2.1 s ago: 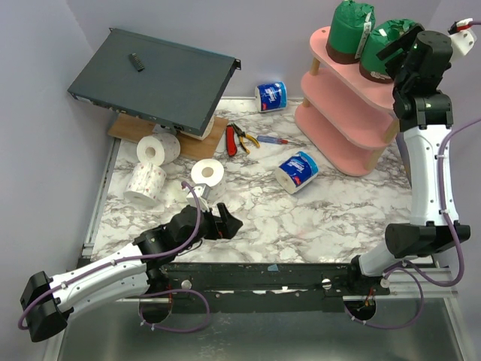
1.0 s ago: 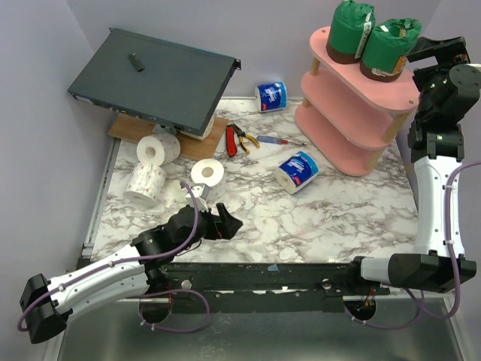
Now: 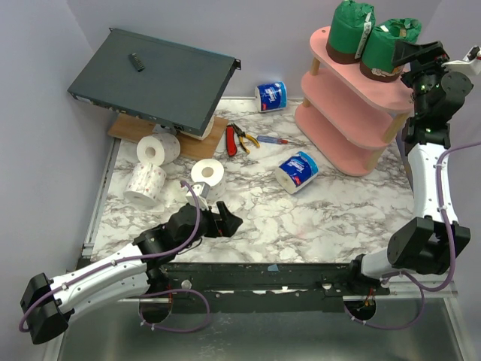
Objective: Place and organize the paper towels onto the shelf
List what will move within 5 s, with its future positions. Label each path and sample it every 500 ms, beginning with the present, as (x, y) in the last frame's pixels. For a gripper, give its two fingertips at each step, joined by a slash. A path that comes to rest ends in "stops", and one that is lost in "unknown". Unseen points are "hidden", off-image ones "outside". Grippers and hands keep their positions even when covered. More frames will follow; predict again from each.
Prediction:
green wrapped roll with orange label: (389, 50) (388, 50) (386, 50) (386, 50) (385, 50) (385, 50) (383, 50) (380, 50) stops
robot's right gripper: (397, 42)/(412, 59) (387, 43)/(404, 57) (381, 47)/(397, 61) (373, 49)/(389, 62) (408, 35)/(426, 55) (390, 42)/(405, 58) (386, 42)/(399, 57) (381, 48)/(394, 62) (378, 49)/(391, 63) (387, 43)/(403, 57) (326, 94)/(344, 94)

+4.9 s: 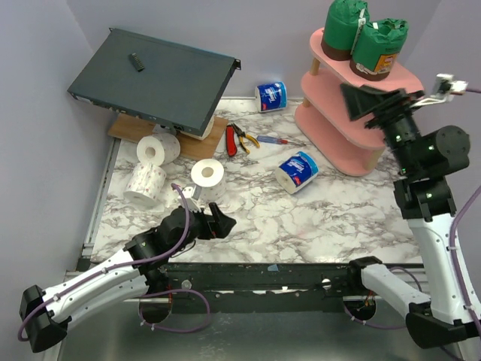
white paper roll: (208, 179) (208, 179) (208, 179) (208, 179) (208, 179) (208, 179) (212, 183) (223, 195) (240, 207) (253, 211) (258, 213)
robot's left gripper: (214, 219)/(235, 220) (201, 216)/(223, 214) (184, 201)/(208, 194) (185, 191)/(208, 182) (186, 183)/(205, 173) (189, 182)/(205, 173) (195, 179)/(203, 174) (198, 189)/(205, 186) (228, 204)/(236, 203) (243, 205)/(251, 205) (240, 202)/(259, 203)
robot's right gripper: (340, 84)/(358, 86) (272, 166)/(294, 163) (274, 195)/(295, 194) (273, 204)/(294, 202) (277, 209)/(297, 207) (279, 209)/(298, 207) (280, 209)/(299, 207) (288, 203)/(306, 202) (282, 204)/(302, 201) stops

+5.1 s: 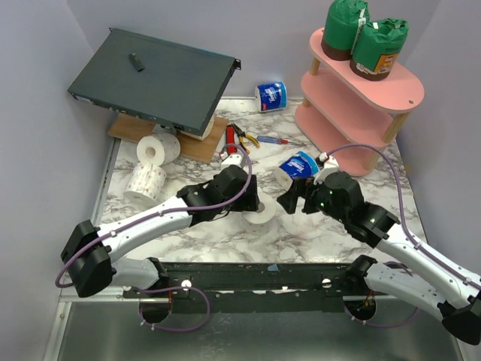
white paper roll: (259, 214) (259, 214) (259, 214) (259, 214) (259, 214) (262, 202) (286, 167) (318, 137) (339, 123) hidden hidden
robot's left gripper: (237, 200)/(258, 201) (192, 202)/(212, 195) (189, 212)/(209, 205) (190, 215)/(210, 207) (191, 215)/(211, 208) (191, 215)/(211, 208) (194, 215)/(213, 208) (202, 213)/(220, 207) (206, 213)/(224, 207) stops
robot's right gripper: (279, 198)/(301, 194) (247, 214)/(267, 201) (241, 218)/(258, 204) (241, 219)/(254, 208) (244, 218)/(252, 210) (246, 210)/(253, 205) (275, 158)/(283, 155) (319, 118)/(328, 118) (332, 113)/(340, 113) (339, 111)/(347, 112) (348, 110)/(356, 112)

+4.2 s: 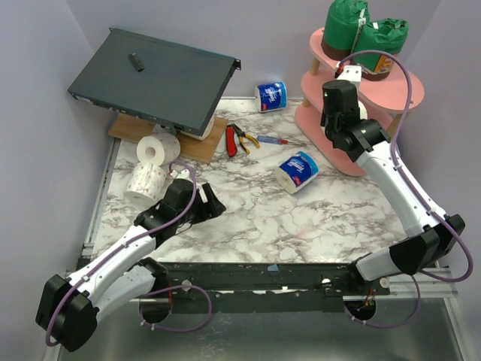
white paper roll: (346, 119) hidden hidden hidden hidden hidden hidden (367, 114) stops
robot's left gripper: (207, 212)/(224, 207) (208, 213)/(225, 208) (208, 213)/(225, 208) (208, 213)/(225, 208) (209, 213)/(226, 209) (209, 214)/(226, 209) (209, 214)/(227, 209) (209, 214)/(227, 209) (212, 214)/(229, 209) (215, 216)/(232, 212) (219, 213)/(237, 208)
robot's right gripper: (333, 113)/(341, 113) (341, 111)/(350, 112) (350, 109)/(358, 110) (354, 106)/(363, 108) (349, 105)/(367, 109) (347, 104)/(368, 109) (347, 101)/(369, 107) (354, 100)/(377, 109) (337, 141)/(357, 147) (320, 165)/(336, 169) (296, 188)/(312, 190)

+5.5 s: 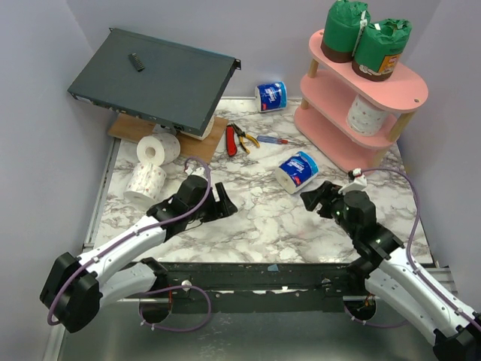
blue wrapped paper roll: (297, 172) (296, 172) (295, 172) (293, 172) (288, 169) (282, 167) (282, 168) stops
robot's left gripper: (219, 212)/(236, 208) (218, 212)/(234, 209) (216, 215)/(233, 212) (220, 215)/(237, 212) (227, 209)/(243, 207) (239, 190)/(255, 188) (255, 177)/(269, 173) (260, 178)/(275, 171) (267, 169)/(281, 162) (267, 171)/(281, 163) (273, 169)/(283, 163)
robot's right gripper: (303, 193)/(319, 197) (304, 180)/(323, 189) (310, 154)/(329, 166) (299, 155)/(316, 164) (286, 176)/(302, 182) (296, 176)/(311, 182) (301, 186)/(317, 193) (304, 193)/(320, 198) (303, 198)/(318, 203) stops

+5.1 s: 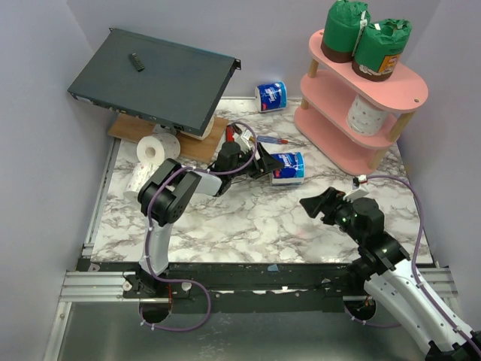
blue wrapped paper roll: (286, 168) (286, 168) (282, 170) (275, 172) (276, 171) (274, 171) (274, 171) (274, 171) (274, 171) (276, 171) (309, 162)
robot's left gripper: (274, 169)/(283, 164) (278, 166)/(281, 164) (274, 166)/(278, 165) (286, 163)/(288, 163) (259, 169)/(273, 173) (234, 191)/(248, 193) (218, 208)/(232, 210) (214, 215)/(228, 217) (213, 220)/(227, 221) stops
robot's right gripper: (301, 200)/(317, 205) (302, 200)/(317, 204) (303, 200)/(318, 204) (307, 198)/(322, 205) (306, 185)/(323, 192) (272, 165)/(293, 164) (255, 163)/(275, 159) (253, 167)/(271, 161) (258, 169)/(272, 164) (265, 167)/(273, 164) (302, 155)/(310, 155)

